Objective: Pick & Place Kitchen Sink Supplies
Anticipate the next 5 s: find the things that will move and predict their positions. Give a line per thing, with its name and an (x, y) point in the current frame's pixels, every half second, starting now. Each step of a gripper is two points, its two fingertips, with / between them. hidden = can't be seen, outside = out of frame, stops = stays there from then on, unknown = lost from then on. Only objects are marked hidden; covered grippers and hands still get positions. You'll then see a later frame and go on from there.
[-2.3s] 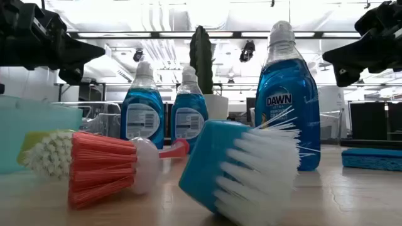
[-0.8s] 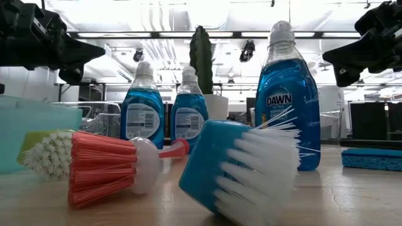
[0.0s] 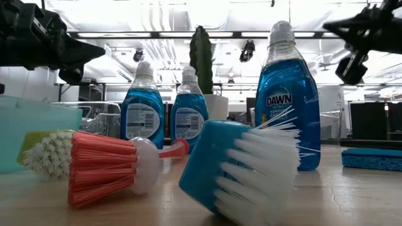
robot's right gripper: (310, 25)/(310, 25) (298, 41)/(298, 49) (268, 23)/(272, 41) (265, 43)/(261, 54) (270, 66)/(264, 74) (267, 69)/(263, 76) (266, 70)/(264, 75) (258, 49)/(257, 54) (259, 35)/(261, 38) (277, 53)/(280, 55) (284, 83)/(288, 84)

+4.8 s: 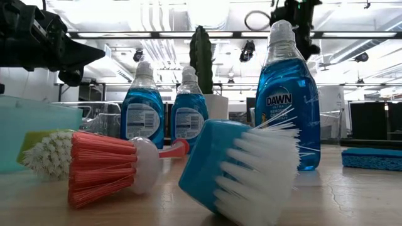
robot's right gripper: (286, 73)/(290, 75) (287, 92)/(291, 93) (289, 101)/(292, 102) (289, 102)/(294, 103) (287, 91)/(293, 93) (270, 65)/(276, 70) (252, 12)/(257, 29) outside/(258, 1) outside/(265, 28) (252, 19)/(278, 51) (261, 30)/(286, 57)

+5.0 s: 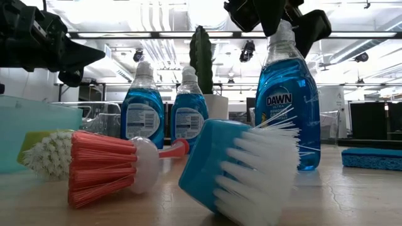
blue dish soap bottle: (287, 100) (276, 82) (265, 64) (255, 46) (254, 38) (263, 54) (268, 70) (280, 84) (297, 104) (292, 116) (290, 119)
robot's right gripper: (261, 30)/(286, 57) (267, 37)/(279, 50) (259, 28)/(270, 40) (259, 10)/(267, 19) (255, 10)/(263, 17) (262, 35)/(268, 40) (267, 56)/(272, 59) (290, 56)/(295, 59) (296, 78)/(299, 80) (282, 93)/(286, 94) (281, 96)/(284, 97)

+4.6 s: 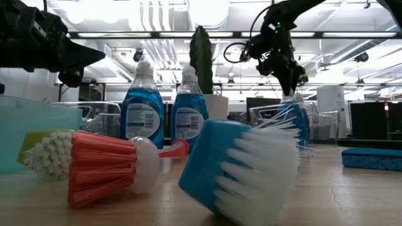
robot's right gripper: (282, 94)/(285, 95) (281, 96)/(284, 97) (283, 99)/(286, 100) (284, 98)/(289, 99) (285, 87)/(290, 88) (260, 50)/(265, 58) (213, 10)/(214, 22) (191, 33)/(194, 49) (184, 58)/(187, 70) (180, 71)/(183, 81) (183, 74)/(185, 82)

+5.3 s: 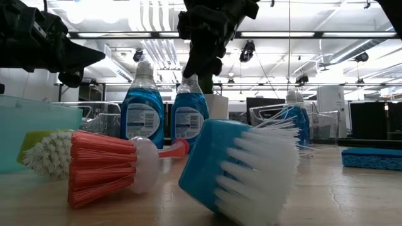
blue dish soap bottle: (190, 112) (200, 92) (241, 50) (258, 58) (273, 70) (279, 99) (278, 114) (279, 117) (279, 119) stops
robot's right gripper: (183, 75)/(185, 81) (193, 54)/(196, 61) (226, 18)/(228, 26) (254, 18)/(258, 21) (259, 50)/(262, 53) (265, 75)/(269, 77) (264, 88)/(268, 90) (265, 93)/(269, 95) (263, 83)/(270, 86) (237, 23)/(242, 33) outside/(179, 2)

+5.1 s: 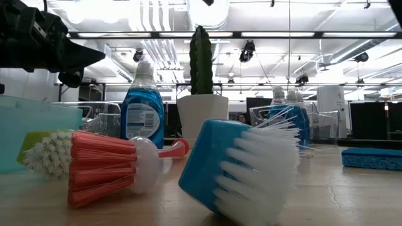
blue dish soap bottle: (143, 111) (143, 111) (144, 111) (144, 111) (144, 111) (145, 106) (161, 78) (219, 41) (249, 36) (261, 66) (270, 90)
robot's right gripper: outside (137, 5)/(142, 26) (133, 49)/(137, 63) (145, 64)/(149, 74) (144, 71)/(148, 80) (142, 70)/(145, 76) (156, 38)/(160, 46) (216, 10)/(222, 17) (242, 15)/(249, 18) (257, 52)/(264, 52) (255, 75)/(261, 76)

